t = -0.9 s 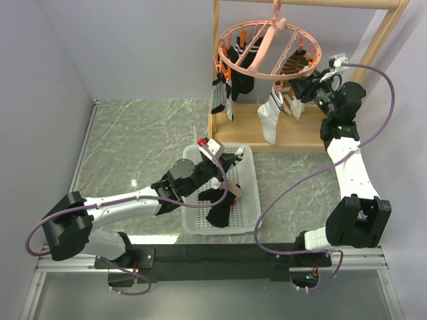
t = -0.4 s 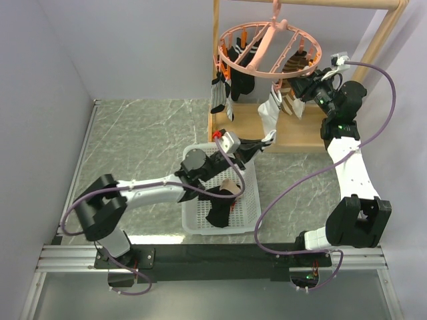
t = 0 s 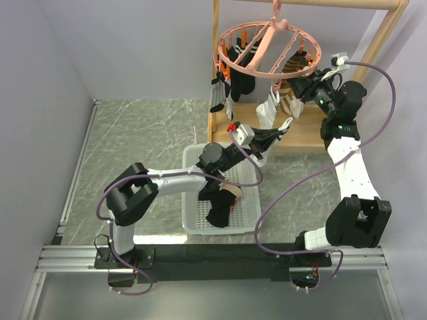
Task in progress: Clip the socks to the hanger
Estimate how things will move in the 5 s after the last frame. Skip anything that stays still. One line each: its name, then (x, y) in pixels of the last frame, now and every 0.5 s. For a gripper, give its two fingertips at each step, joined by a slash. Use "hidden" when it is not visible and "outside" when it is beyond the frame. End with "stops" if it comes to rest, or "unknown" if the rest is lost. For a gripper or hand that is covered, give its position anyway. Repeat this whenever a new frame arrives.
white sock with black stripes: (272, 143) (281, 129) (281, 127) (282, 125) (283, 123) (285, 120) (285, 119) (286, 118) (289, 115) (295, 102) (297, 101)
robot's left gripper: (282, 131)/(282, 131) (290, 117)/(290, 117) (288, 112)/(288, 112) (290, 111)/(290, 111) (291, 107)/(291, 107) (293, 104)/(293, 104) (295, 102)/(295, 102) (296, 103)/(296, 103) (292, 104)/(296, 106) (273, 108)/(290, 119) (219, 101)/(236, 108)
robot's right gripper: (288, 78)/(292, 78) (289, 78)/(294, 78) (290, 78)/(295, 77) (292, 78)/(297, 78) (293, 77)/(298, 78) (293, 78)/(298, 78) (293, 78)/(298, 78) (291, 78)/(298, 78) (291, 80)/(306, 83) (305, 82)/(325, 86) (304, 112)/(324, 116)

